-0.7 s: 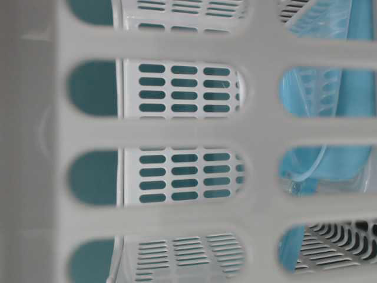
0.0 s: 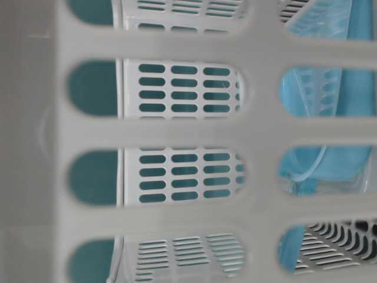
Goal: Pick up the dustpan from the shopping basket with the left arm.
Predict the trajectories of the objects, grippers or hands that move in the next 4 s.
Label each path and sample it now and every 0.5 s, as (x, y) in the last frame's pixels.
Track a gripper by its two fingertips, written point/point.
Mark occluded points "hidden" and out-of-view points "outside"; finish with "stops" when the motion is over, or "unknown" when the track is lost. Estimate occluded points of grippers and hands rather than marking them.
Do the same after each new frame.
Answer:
blue dustpan: (328, 114) (328, 114) (328, 114) (328, 114) (324, 109) (233, 97) (82, 81) (19, 74) (22, 74)
black robot gripper: outside outside (166, 186)/(186, 213) (252, 197)/(289, 218) (281, 203)/(316, 219) outside outside outside outside

